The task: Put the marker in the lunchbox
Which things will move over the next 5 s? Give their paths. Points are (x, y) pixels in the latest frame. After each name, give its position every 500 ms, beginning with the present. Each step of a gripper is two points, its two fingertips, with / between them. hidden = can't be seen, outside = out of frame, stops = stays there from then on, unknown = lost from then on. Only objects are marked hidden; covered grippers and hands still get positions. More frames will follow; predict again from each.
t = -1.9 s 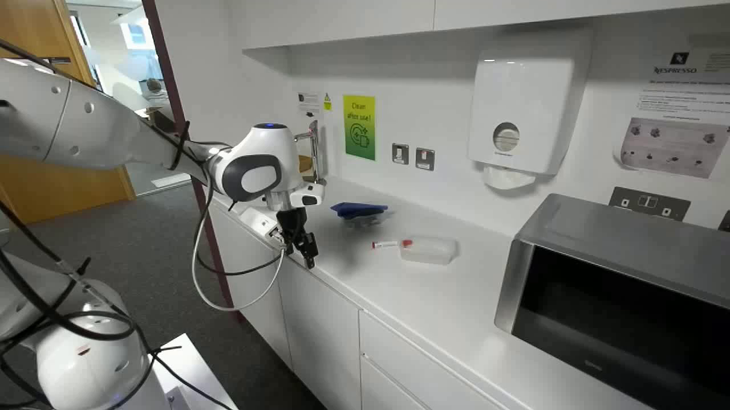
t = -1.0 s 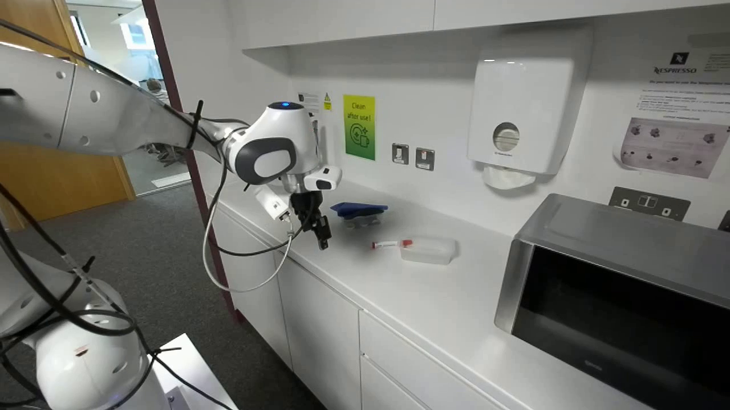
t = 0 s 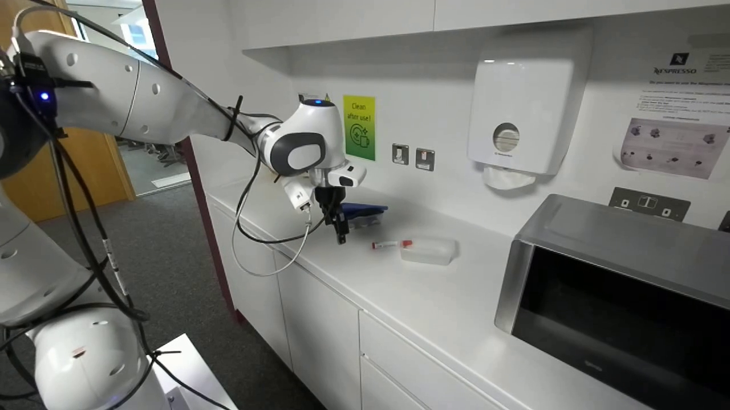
gripper: (343, 243)/(331, 225) (367, 232)/(356, 214) (379, 227)/(374, 208) (384, 229)/(383, 211) (386, 234)/(385, 219) (385, 238)/(384, 222) (388, 241)/(386, 227) (389, 242)/(385, 228) (387, 244)/(383, 230) stops

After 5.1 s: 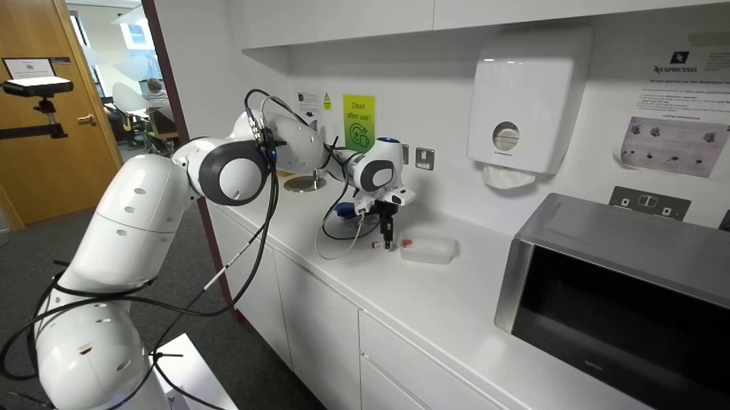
white marker with red cap: (391, 244) (391, 244) (391, 244) (391, 244) (391, 244) (393, 245) (395, 241) (398, 228) (399, 212) (407, 210) (421, 218)
gripper: (388, 249)/(384, 235) (389, 251)/(385, 237) (388, 251)/(384, 237) (388, 250)/(384, 236) (388, 251)/(384, 239) (387, 248)/(386, 244) (388, 243)/(387, 240) (392, 230)/(390, 227) (393, 212)/(391, 209) (396, 212)/(395, 209) (413, 221)/(412, 218)

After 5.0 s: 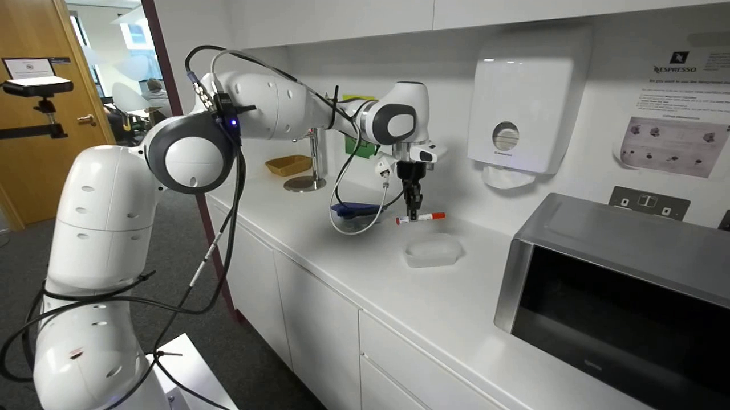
white marker with red cap: (421, 218) (426, 224) (428, 226) (430, 226) (431, 232) (429, 238) (428, 243) (427, 248) stops
gripper: (413, 221)/(412, 218) (418, 227)/(416, 224) (421, 229)/(419, 225) (425, 230)/(423, 227) (424, 235)/(423, 232) (423, 242)/(421, 238) (421, 246)/(419, 242) (422, 251)/(421, 248) (426, 252)/(421, 242) (420, 223)/(410, 210) (394, 202)/(383, 190)

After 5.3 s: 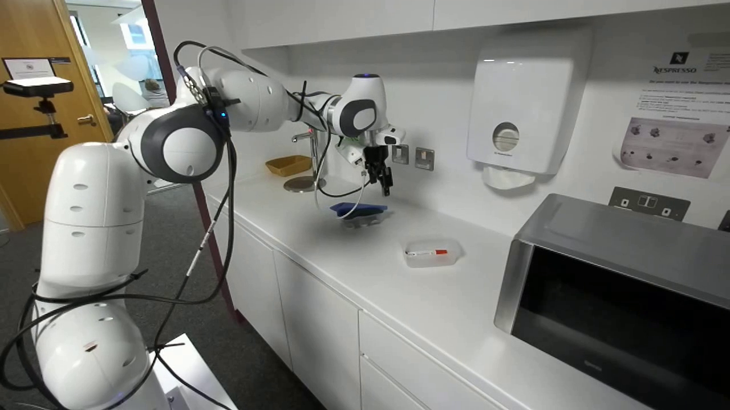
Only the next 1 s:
gripper: (387, 196)/(374, 184) (357, 209)/(345, 197) (326, 230)/(316, 216)

